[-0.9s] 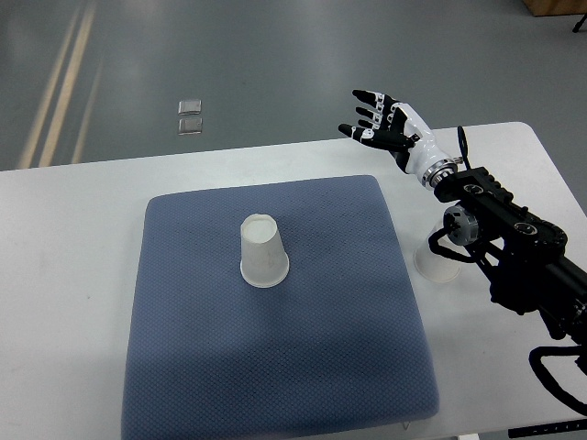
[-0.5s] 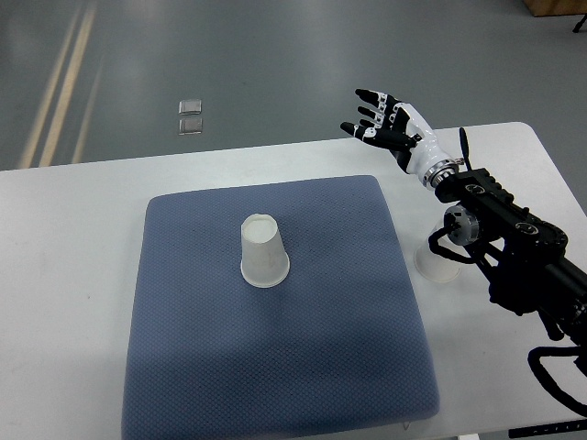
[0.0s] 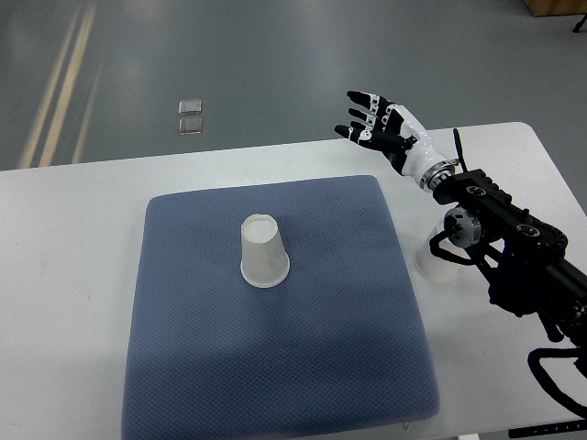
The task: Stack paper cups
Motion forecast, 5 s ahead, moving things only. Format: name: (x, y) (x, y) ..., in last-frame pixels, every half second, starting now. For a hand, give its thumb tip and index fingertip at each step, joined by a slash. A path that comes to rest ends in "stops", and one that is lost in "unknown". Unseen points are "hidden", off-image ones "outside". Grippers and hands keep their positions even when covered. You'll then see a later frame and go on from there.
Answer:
white paper cup: (440, 251) (440, 251) (440, 251) (440, 251) (440, 251) (440, 251) (441, 250) (441, 249) (425, 212) (404, 166) (324, 180)
five-fingered robot hand: (336, 129)/(348, 93) (348, 120)/(360, 82) (358, 139)/(360, 91) (385, 198)/(365, 150) (418, 249)/(382, 208) (442, 262)/(402, 227) (452, 259)/(415, 229) (458, 252)/(424, 228) (442, 214)/(408, 189) (422, 167)/(387, 140) (342, 180)/(301, 155)

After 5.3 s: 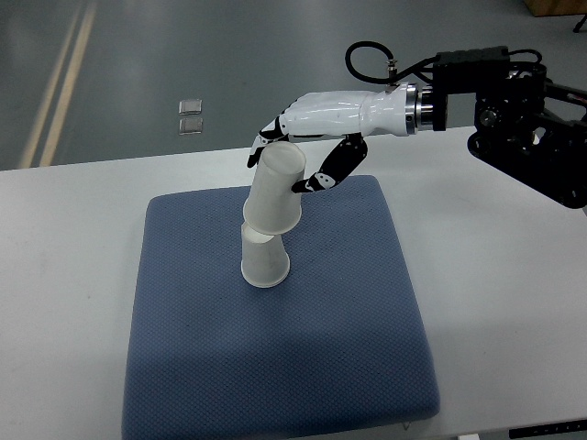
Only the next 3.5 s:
white paper cup: (274, 190) (267, 206) (259, 205) (260, 211) (263, 247) stops
five-fingered robot hand: (293, 189)/(249, 166) (281, 204)/(237, 188) (271, 203)/(228, 187) (271, 210)/(228, 192) (282, 225)/(230, 206) (299, 191)/(254, 157) (381, 119)/(385, 76) (407, 108)/(425, 83)

